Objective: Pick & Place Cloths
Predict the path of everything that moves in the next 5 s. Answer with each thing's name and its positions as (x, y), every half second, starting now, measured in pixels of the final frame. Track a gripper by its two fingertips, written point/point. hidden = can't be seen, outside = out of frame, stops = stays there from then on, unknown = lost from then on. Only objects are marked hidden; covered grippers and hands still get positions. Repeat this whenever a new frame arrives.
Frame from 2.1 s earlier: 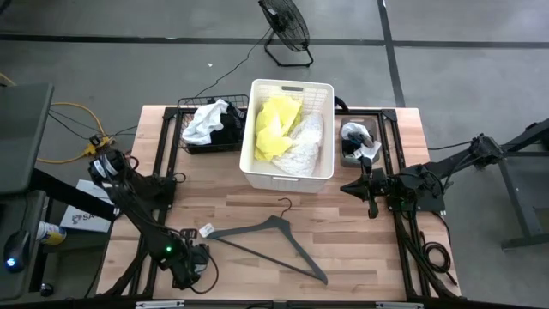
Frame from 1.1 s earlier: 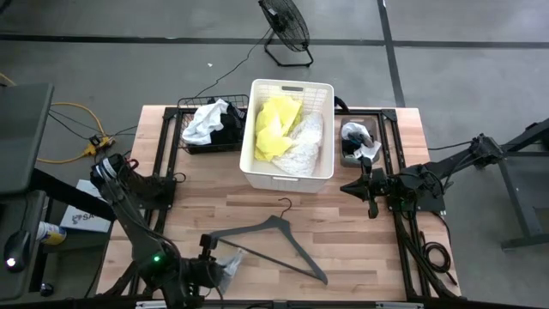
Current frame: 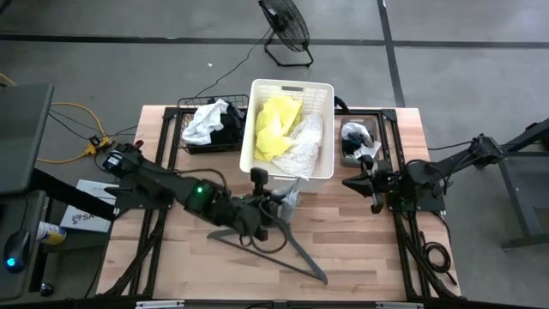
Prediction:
grey cloth: (289, 199) (301, 175) (310, 165) (314, 163) (316, 162) (313, 160) (313, 158) (314, 155) (320, 152) (346, 138) (351, 131)
robot's left gripper: (285, 198)/(285, 198) (297, 170)/(297, 170) (306, 162)/(306, 163) (311, 162)/(311, 162) (313, 160)/(313, 161) (313, 160)/(313, 161) (312, 161)/(312, 161) (310, 160)/(310, 164) (294, 134)/(295, 161) (270, 133)/(274, 158) (265, 147)/(268, 172)
robot's right gripper: (342, 183)/(342, 183) (346, 177)/(346, 177) (346, 171)/(346, 171) (343, 173)/(344, 165) (330, 191)/(335, 163) (300, 171)/(312, 146) (303, 155)/(311, 144) (308, 151)/(309, 151) (326, 135)/(326, 134) (361, 109)/(361, 109) (379, 100)/(379, 100)

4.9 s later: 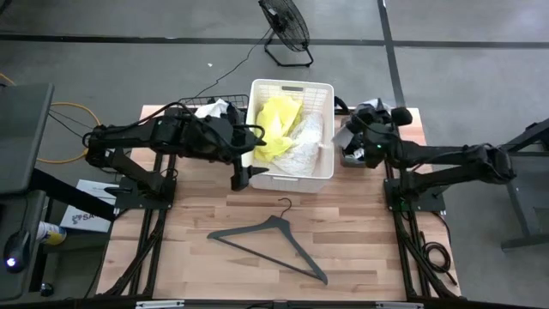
grey cloth: (350, 130) (352, 134) (354, 140) stops
robot's left gripper: (266, 144)/(269, 168) (265, 151)/(267, 176) (265, 151)/(267, 176) (264, 152)/(265, 176) (263, 152)/(265, 177) (257, 157)/(259, 180) stops
robot's right gripper: (376, 100)/(376, 100) (376, 110)/(376, 110) (370, 128)/(371, 128) (366, 144)/(366, 144) (363, 146)/(363, 145) (361, 141)/(366, 139) (358, 134)/(371, 130) (341, 134)/(352, 128) (340, 143)/(350, 136) (350, 139)/(351, 138) (363, 140)/(363, 140)

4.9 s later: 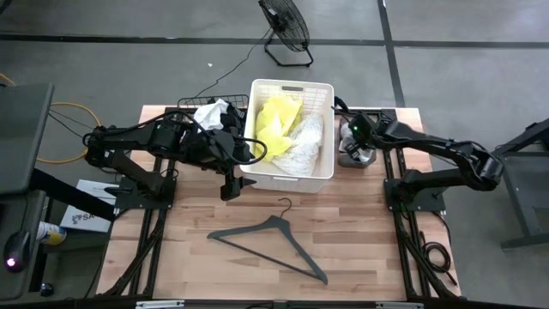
robot's left gripper: (254, 158)/(256, 181) (253, 157)/(254, 180) (247, 154)/(248, 179) (246, 156)/(247, 180) (242, 165)/(244, 191) (238, 172)/(239, 196) (223, 172)/(221, 193) (212, 169)/(210, 189) (211, 174)/(207, 195) (216, 178)/(213, 198) (217, 180)/(214, 201)
robot's right gripper: (361, 138)/(362, 138) (362, 146)/(362, 146) (361, 144)/(363, 143) (359, 140)/(369, 134) (352, 150)/(359, 142) (347, 171)/(347, 160) (342, 185)/(339, 172) stops

